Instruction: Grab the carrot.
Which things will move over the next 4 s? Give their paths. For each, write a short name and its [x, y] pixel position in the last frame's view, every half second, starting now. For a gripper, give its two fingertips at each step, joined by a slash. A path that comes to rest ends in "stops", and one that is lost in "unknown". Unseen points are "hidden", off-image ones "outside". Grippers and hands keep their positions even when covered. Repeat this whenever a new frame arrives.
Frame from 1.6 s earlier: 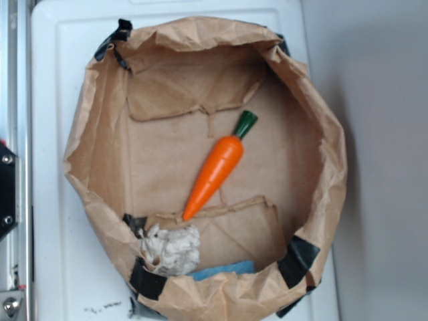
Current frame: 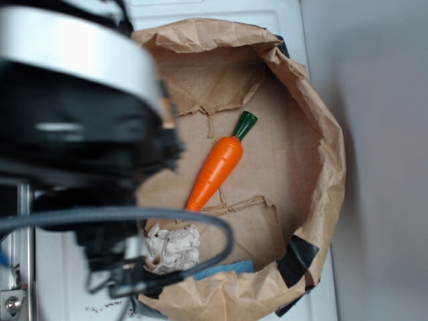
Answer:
orange toy carrot: [219, 167] [219, 167] [219, 167] [219, 167] [219, 167] [219, 167] [218, 167] [220, 172] [227, 192]
black robot gripper: [127, 124]/[124, 214] [176, 126]/[172, 217] [225, 129]/[221, 220] [228, 129]/[226, 218] [195, 120]/[204, 204] [197, 129]/[227, 188] [196, 140]/[226, 190] [203, 162]/[221, 191] [215, 178]/[227, 211]

